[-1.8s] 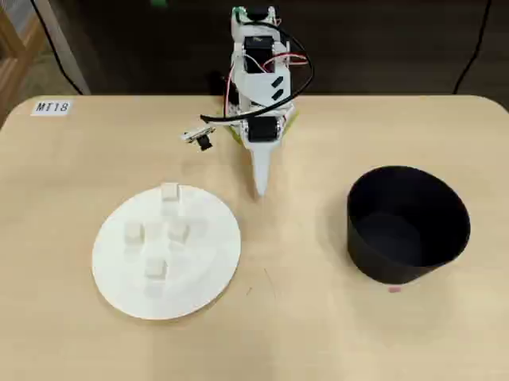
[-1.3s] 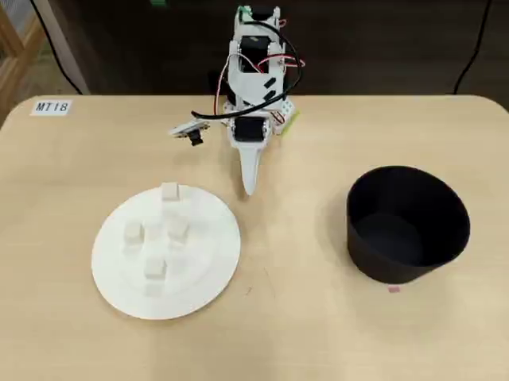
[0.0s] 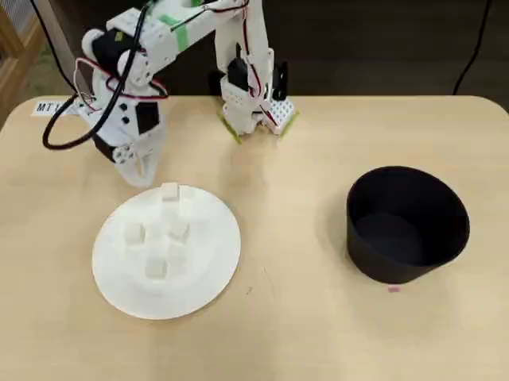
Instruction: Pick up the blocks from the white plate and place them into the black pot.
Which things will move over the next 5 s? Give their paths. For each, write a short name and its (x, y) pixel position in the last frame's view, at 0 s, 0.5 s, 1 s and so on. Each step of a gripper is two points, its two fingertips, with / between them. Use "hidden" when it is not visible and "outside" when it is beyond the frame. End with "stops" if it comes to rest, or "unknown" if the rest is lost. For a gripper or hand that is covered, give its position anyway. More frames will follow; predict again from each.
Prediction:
white cube: (134, 233) (134, 233) (134, 233) (134, 233) (120, 244) hidden (450, 180) hidden hidden (391, 248) (391, 248)
gripper: (143, 182)/(143, 182) (144, 211)/(139, 212) (149, 219)/(114, 227) (149, 223)/(123, 228) (126, 238)/(113, 241) (185, 278)/(182, 288) (427, 198)/(446, 201) (407, 200)/(422, 205) (394, 206)/(440, 221) (388, 215)/(388, 215) (194, 184)/(194, 184)

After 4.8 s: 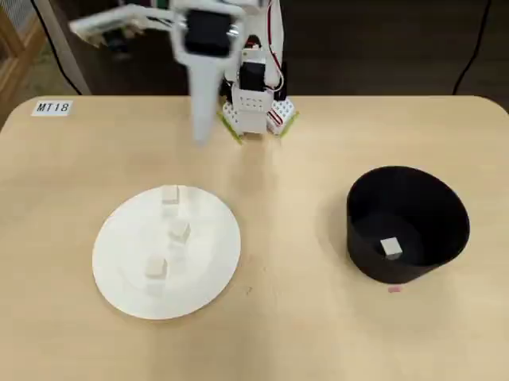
white cube: (156, 268) (156, 268) (156, 268) (156, 268) (156, 268) (156, 268) (156, 268) hidden (389, 209) (406, 211) (393, 218)
gripper: (213, 147)/(213, 147) (173, 202)/(173, 202) (165, 225)/(165, 225) (162, 241)/(155, 280) (158, 243)/(149, 282) (155, 254)/(151, 275) (158, 262)/(155, 274) (231, 268)/(235, 277) (410, 199)/(426, 204) (394, 211)/(408, 218) (393, 208)/(436, 229)

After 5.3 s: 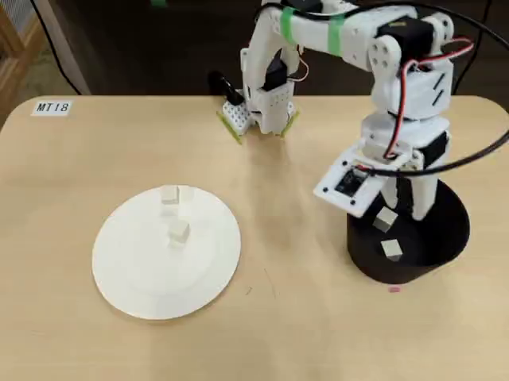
white cube: (179, 231) (179, 231) (179, 231) (179, 231) (179, 231) (179, 231) (179, 231) (179, 231) (179, 230) (239, 218) (339, 200)
gripper: (392, 208)/(408, 216) (234, 177)/(234, 177) (207, 185)/(207, 185) (189, 185)/(189, 185) (188, 195)/(188, 195) (181, 200)/(170, 233) (183, 202)/(167, 240) (188, 212)/(174, 244) (184, 222)/(178, 232) (196, 230)/(193, 238) (363, 180)/(374, 181)

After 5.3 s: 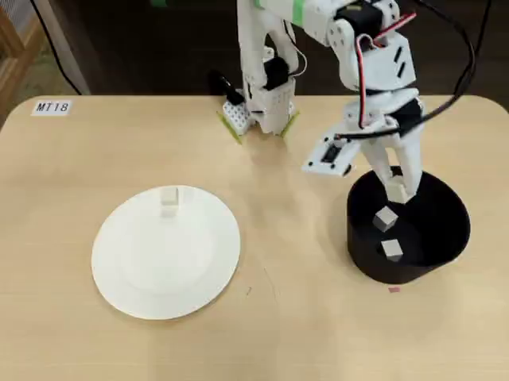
white cube: (392, 250) (392, 250) (381, 253) stops
white cube: (398, 189) (405, 213) (395, 244) stops
white cube: (169, 194) (169, 194) (169, 194) (169, 194) (169, 194) (169, 194) (169, 194) (170, 203) (172, 226) (174, 248) (323, 193)
gripper: (394, 191)/(408, 194) (399, 212)/(425, 218) (382, 209)/(385, 210) (237, 221)/(237, 221) (180, 172)/(180, 172) (190, 159)/(162, 161) (184, 178)/(154, 185) (186, 183)/(157, 190) (182, 194)/(170, 197) (142, 248)/(128, 255) (367, 181)/(377, 183)

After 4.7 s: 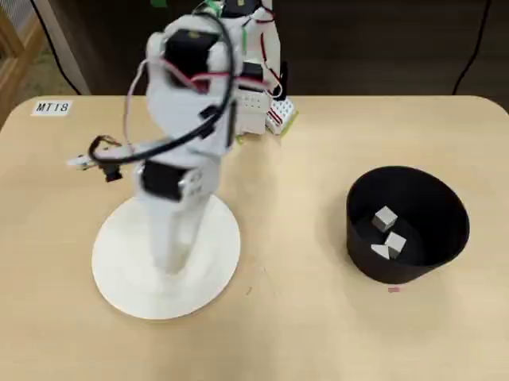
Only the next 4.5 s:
white cube: (175, 257) (422, 150) (414, 207) (412, 258) (415, 254) stops
gripper: (190, 255)/(181, 262) (455, 142)/(473, 139) (414, 212)/(427, 212) (391, 220)/(453, 226) (304, 183)/(304, 183) (254, 162)/(254, 162) (259, 188)/(259, 188) stops

